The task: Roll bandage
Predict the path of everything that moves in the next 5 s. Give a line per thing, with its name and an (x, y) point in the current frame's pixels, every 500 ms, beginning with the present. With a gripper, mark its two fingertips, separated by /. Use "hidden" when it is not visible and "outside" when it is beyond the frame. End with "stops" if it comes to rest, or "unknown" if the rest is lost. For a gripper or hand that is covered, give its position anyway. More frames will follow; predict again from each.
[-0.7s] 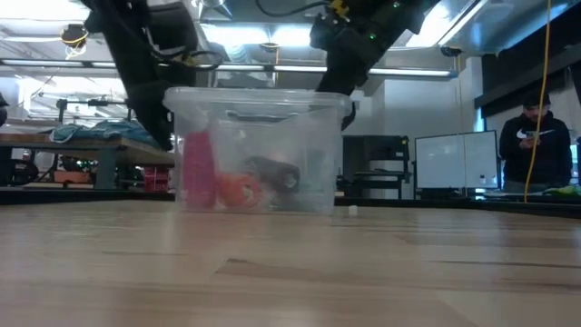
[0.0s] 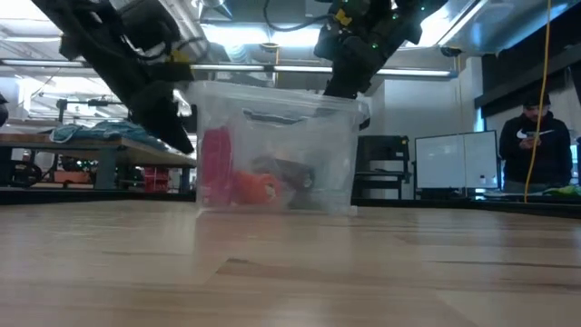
clear plastic storage bin: (277, 147) (276, 148) (276, 148) (276, 149) (282, 144) (292, 140) (301, 141) (311, 146) (305, 155) (298, 160) (298, 163)
robot's left gripper: (191, 152)/(193, 152) (183, 130)/(185, 128) (182, 130)/(184, 128) (188, 126)/(190, 124) (207, 128)/(211, 126) (212, 127)/(215, 125) (204, 85)/(204, 79) (224, 90)/(220, 85) (246, 114)/(247, 112) (243, 115)/(248, 116) (236, 118)/(242, 121)
robot's right gripper: (317, 112)/(315, 120) (302, 102)/(302, 111) (236, 81)/(241, 89) (231, 117)/(235, 123) (228, 128)/(232, 134) (228, 126)/(232, 133) (278, 38)/(276, 56) (340, 85)/(327, 100) (362, 126)/(351, 130) (340, 131)/(338, 130) (333, 133)/(335, 129)

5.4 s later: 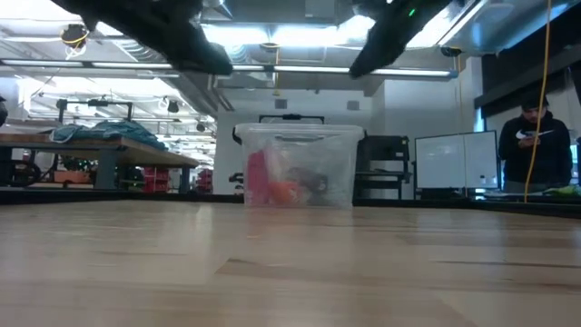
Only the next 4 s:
robot's left gripper: (231, 75)/(233, 73) (217, 71)/(217, 70) (208, 83)/(208, 83) (181, 93)/(181, 93) (162, 86)/(162, 86) (160, 98)/(160, 98) stops
robot's right gripper: (348, 77)/(350, 80) (390, 78)/(390, 80) (432, 81)/(432, 82) (450, 81)/(450, 81) (452, 83)/(452, 84) (451, 91)/(450, 92) stops

